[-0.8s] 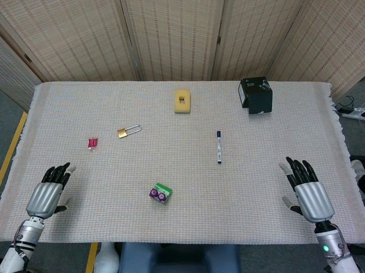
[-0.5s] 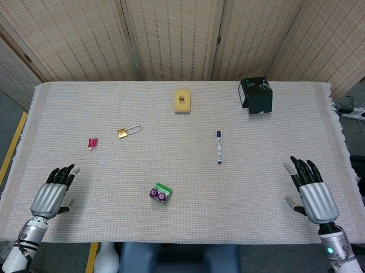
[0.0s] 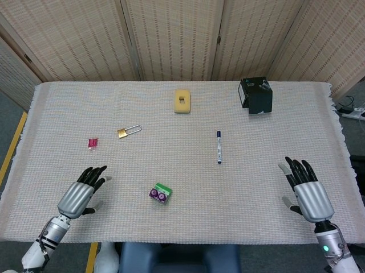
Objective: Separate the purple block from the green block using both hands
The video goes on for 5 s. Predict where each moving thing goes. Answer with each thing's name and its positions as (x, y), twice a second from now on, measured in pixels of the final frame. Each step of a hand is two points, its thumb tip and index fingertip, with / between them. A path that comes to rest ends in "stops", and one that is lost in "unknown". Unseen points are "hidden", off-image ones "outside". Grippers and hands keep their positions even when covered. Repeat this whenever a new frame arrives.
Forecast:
purple block: (159, 196) (159, 196) (159, 196) (159, 196) (158, 196) (157, 194) (155, 191) (156, 186) (157, 182) stops
green block: (162, 193) (162, 193) (162, 193) (162, 193) (162, 193) (162, 190) (161, 187) (163, 183) (164, 178) stops
left robot hand: (103, 201)/(111, 177) (123, 206)/(132, 182) (139, 210)/(148, 187) (152, 206)/(159, 187) (158, 202)/(162, 188) (157, 199)/(160, 185) (155, 196)/(157, 183) (156, 192)/(158, 180) (157, 188)/(159, 176) stops
right robot hand: (282, 197)/(279, 164) (278, 199)/(272, 166) (277, 200)/(270, 166) (278, 199)/(271, 165) (280, 197)/(275, 164) (280, 197)/(275, 163) (264, 199)/(258, 165) (230, 200)/(226, 165) (204, 198)/(205, 164) (192, 197)/(194, 162) (176, 195)/(177, 160)

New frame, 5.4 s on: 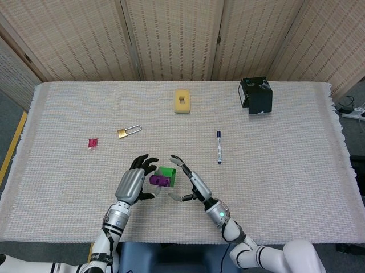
purple block: (160, 180) (161, 184) (161, 182) (160, 178) (154, 174) (143, 174) (140, 179) (143, 184) (146, 188) stops
green block: (167, 177) (168, 181) (168, 178) (173, 176) (180, 174) (199, 173) (221, 176) (224, 175) (224, 172) stops
left robot hand: (160, 187)/(161, 174) (162, 189)/(163, 177) (162, 188)/(163, 176) (161, 184)/(162, 172) (155, 180)/(156, 168) (143, 179)/(145, 169) (139, 186)/(141, 175) (142, 192)/(144, 174) (141, 191)/(144, 163) (119, 182)/(124, 154) (64, 196)/(68, 168)
right robot hand: (169, 194)/(170, 159) (168, 192)/(167, 169) (168, 189)/(167, 166) (173, 187)/(173, 165) (182, 185)/(181, 163) (203, 183)/(198, 162) (226, 185)/(217, 165) (230, 188)/(222, 164) (237, 189)/(229, 159) (259, 185)/(249, 154) (285, 197)/(281, 165)

